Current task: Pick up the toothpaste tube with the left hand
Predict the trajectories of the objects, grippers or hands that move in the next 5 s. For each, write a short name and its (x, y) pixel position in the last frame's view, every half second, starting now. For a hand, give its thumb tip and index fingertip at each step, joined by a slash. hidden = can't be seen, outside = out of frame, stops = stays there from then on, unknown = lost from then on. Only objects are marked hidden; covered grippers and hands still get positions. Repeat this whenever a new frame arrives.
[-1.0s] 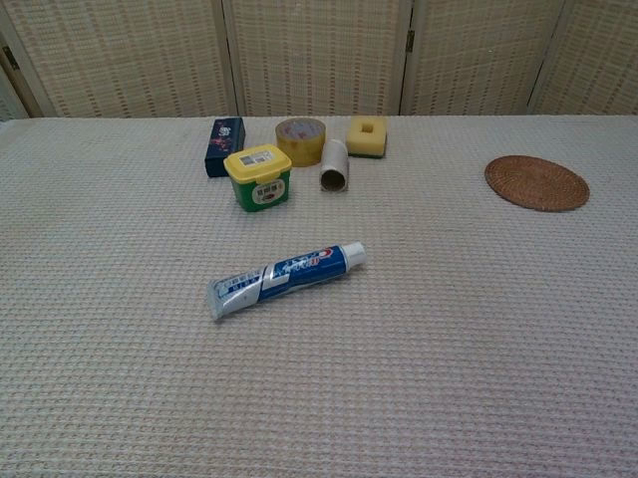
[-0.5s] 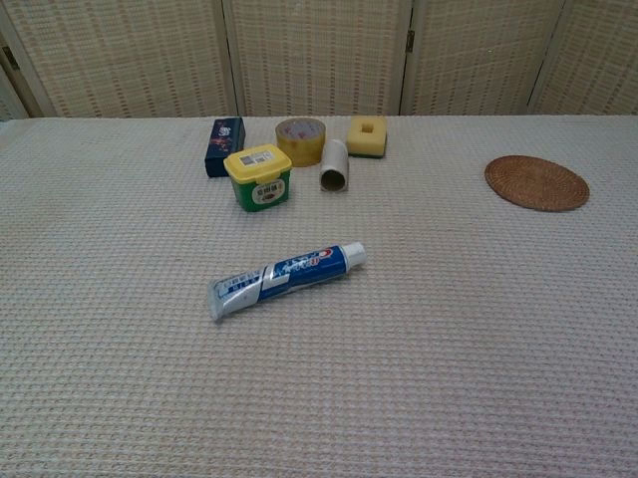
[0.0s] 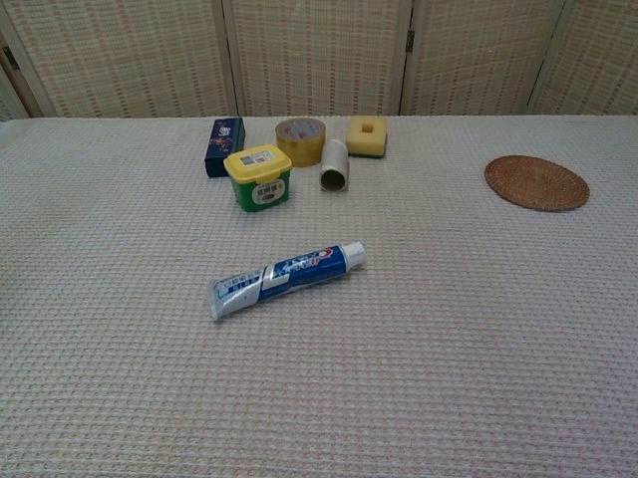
blue and white toothpaste tube: (285, 277) (285, 277) (285, 277) (285, 277) (286, 274) (284, 274) (284, 274) (277, 272) (290, 229) (337, 151) (349, 134)
left robot hand: outside (72, 217)/(110, 160) (225, 269)/(268, 194) (263, 299)/(319, 226) (272, 290)/(299, 231) (269, 284)/(292, 237) (267, 299)/(297, 260) (284, 282)/(287, 258) (296, 240)/(298, 209) (337, 165)/(336, 124) (347, 149)/(343, 106)
right robot hand: outside outside outside outside outside outside outside outside outside (570, 131)/(636, 10) (490, 99)/(558, 0)

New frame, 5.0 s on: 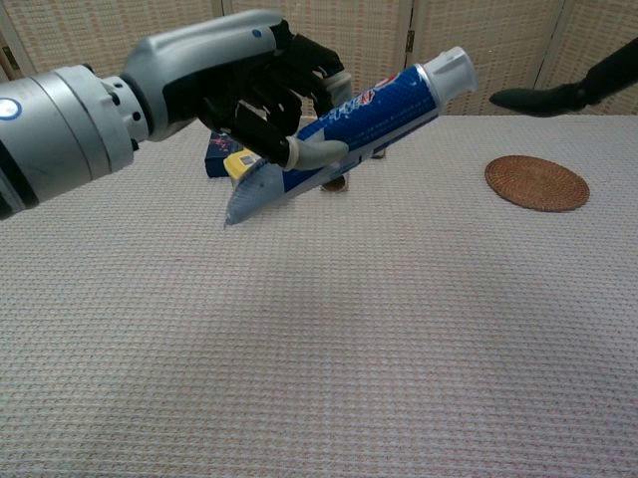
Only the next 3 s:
blue and white toothpaste tube: (349, 134) (366, 136) (360, 142) (349, 157) (342, 172) (307, 187) (245, 243)
left robot hand: (347, 149)/(343, 106) (363, 156)/(359, 111) (355, 165)/(352, 117) (344, 180)/(344, 131) (340, 194)/(342, 147) (308, 206)/(311, 162) (249, 255)/(255, 225)
right robot hand: (490, 99)/(558, 0) (462, 95)/(528, 0) (459, 88)/(523, 0) (455, 80)/(515, 0) (443, 80)/(498, 0) (477, 90)/(538, 0) (609, 92)/(636, 0)

